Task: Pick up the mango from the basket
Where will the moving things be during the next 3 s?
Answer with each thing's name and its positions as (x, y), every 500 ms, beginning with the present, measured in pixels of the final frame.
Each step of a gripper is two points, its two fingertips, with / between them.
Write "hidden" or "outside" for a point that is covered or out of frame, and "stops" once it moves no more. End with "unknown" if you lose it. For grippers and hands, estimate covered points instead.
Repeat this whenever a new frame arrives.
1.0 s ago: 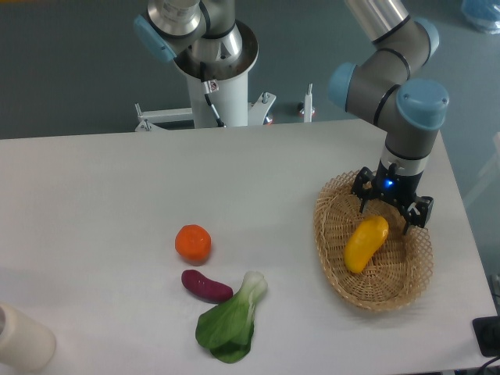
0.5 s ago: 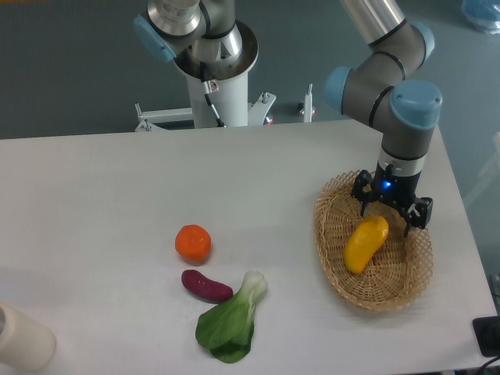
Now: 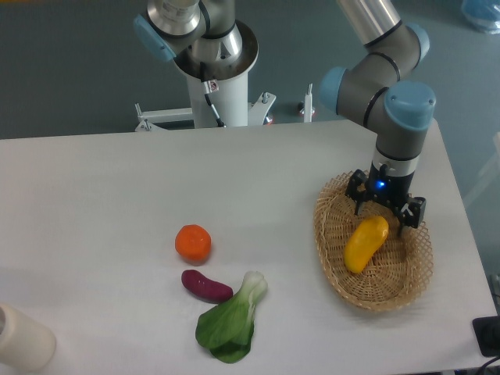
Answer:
yellow mango: (366, 244) (366, 244) (366, 244) (362, 245) (374, 244) (374, 238) (373, 233)
gripper: (396, 232)/(358, 213) (388, 226)/(348, 212) (387, 238)/(348, 223) (374, 241)/(354, 232) (388, 237)/(371, 231) (392, 231)/(373, 226) (384, 229)/(364, 225)

